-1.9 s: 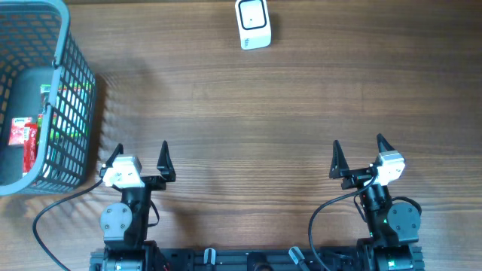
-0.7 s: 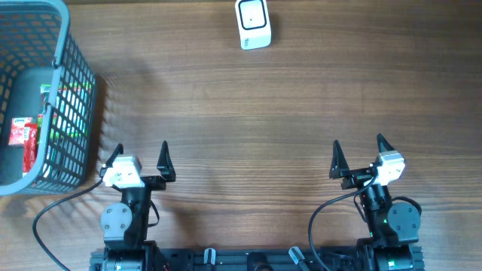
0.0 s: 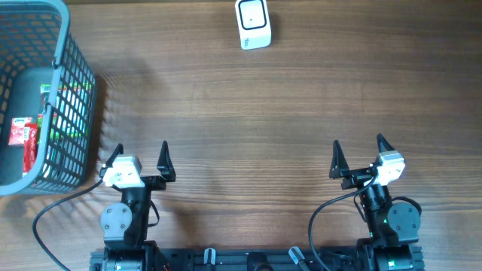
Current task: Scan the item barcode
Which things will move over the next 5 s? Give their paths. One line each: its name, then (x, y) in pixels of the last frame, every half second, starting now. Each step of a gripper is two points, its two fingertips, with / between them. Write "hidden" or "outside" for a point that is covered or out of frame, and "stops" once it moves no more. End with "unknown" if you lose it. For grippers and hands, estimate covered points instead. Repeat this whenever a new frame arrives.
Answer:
green snack bag: (64, 111) (64, 111) (64, 111) (64, 111) (64, 111) (64, 111) (64, 111) (64, 111) (63, 111) (58, 110) (52, 106)
light teal packet: (69, 109) (69, 109) (69, 109) (69, 109) (69, 109) (69, 109) (69, 109) (69, 109) (68, 109) (65, 107) (58, 103)
robot's left gripper: (123, 144)/(163, 142) (123, 144)/(163, 142) (122, 149)/(166, 151) (97, 67)/(147, 62) outside outside/(8, 84) (16, 98)/(53, 86) (44, 101)/(79, 96) (51, 110)/(85, 106) (38, 112)/(74, 108) (42, 113)/(78, 107)

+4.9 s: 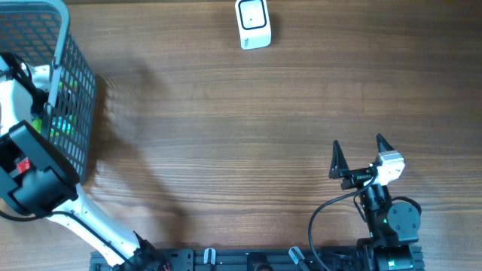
green snack bag: (55, 108) (42, 97) (29, 85) (18, 78) hidden hidden (202, 101) (222, 120) (225, 123) stops
light teal packet: (62, 105) (43, 92) (24, 79) (13, 69) hidden hidden (194, 91) (216, 120) (223, 124) stops
robot's left gripper: (41, 113)/(77, 107) (59, 110)/(61, 110) (4, 68)/(8, 68) outside outside (158, 66)/(163, 66) (189, 84)/(193, 84) (219, 111)/(250, 115) (219, 111)/(254, 114) (232, 102)/(232, 102) (222, 113)/(222, 113)

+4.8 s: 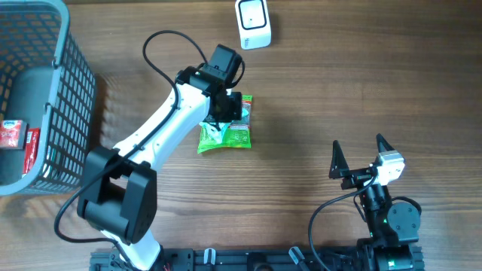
green snack bag: (225, 123) (225, 124) (224, 125) (221, 125) (208, 124) (207, 124) (206, 123) (203, 123) (201, 123) (207, 123) (225, 125)
light teal packet: (223, 123) (222, 125) (221, 126) (216, 127) (201, 129) (200, 128) hidden hidden hidden (208, 124) (227, 127)
robot's left gripper: (228, 114)/(228, 114) (218, 125)/(220, 125) (209, 116)/(228, 114) (229, 118)/(236, 117) (211, 115)/(246, 113) (216, 125)/(217, 125) (218, 122)/(219, 122) (222, 120)/(223, 120) (214, 102)/(221, 101) (162, 120)/(172, 116) (203, 127)/(211, 125)

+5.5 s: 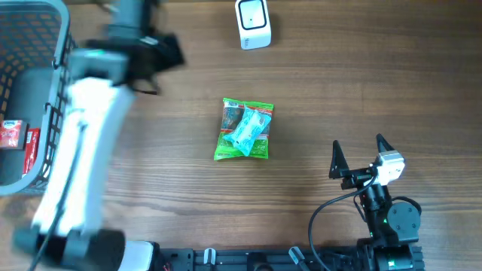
small green and white box: (53, 154) (53, 154) (53, 154) hidden hidden hidden hidden hidden hidden (209, 125) (208, 126)
robot's left gripper: (142, 64)/(177, 52) outside (21, 175)/(52, 146) (34, 165)/(63, 147) (51, 162)/(64, 154) (54, 156)/(66, 148) (31, 131)/(35, 128) outside/(6, 18) (190, 98)/(194, 98) (209, 118)/(213, 118) (190, 107)/(220, 107)

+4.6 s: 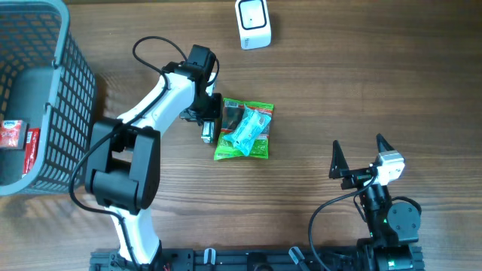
red stick packet: (31, 153) (31, 153) (31, 153) (31, 153) (37, 152) (45, 151) (51, 151) (16, 98) (107, 114) (183, 128) (200, 129)
robot's left gripper: (208, 118)/(213, 118) (172, 71)/(206, 71) outside (0, 168)/(30, 138) (25, 169)/(50, 144) (45, 155)/(53, 145) (53, 146)/(54, 145) (3, 83)/(3, 83) (115, 66)/(115, 66) (184, 132)/(184, 132) (201, 132)/(202, 132)

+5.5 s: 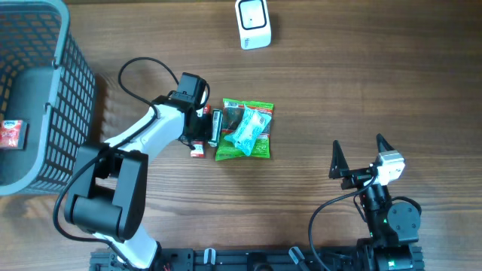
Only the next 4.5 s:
small red tissue pack: (11, 134) (11, 134) (11, 134) (11, 134) hidden hidden (44, 124) (42, 120) hidden hidden
robot's left gripper: (198, 133)/(203, 134) (149, 82)/(182, 80) outside/(16, 56) outside/(19, 102) (7, 144)/(27, 112) (18, 147)/(32, 123) (35, 122)/(55, 92) (11, 114)/(49, 98) (40, 118)/(72, 110) (26, 101)/(45, 95)

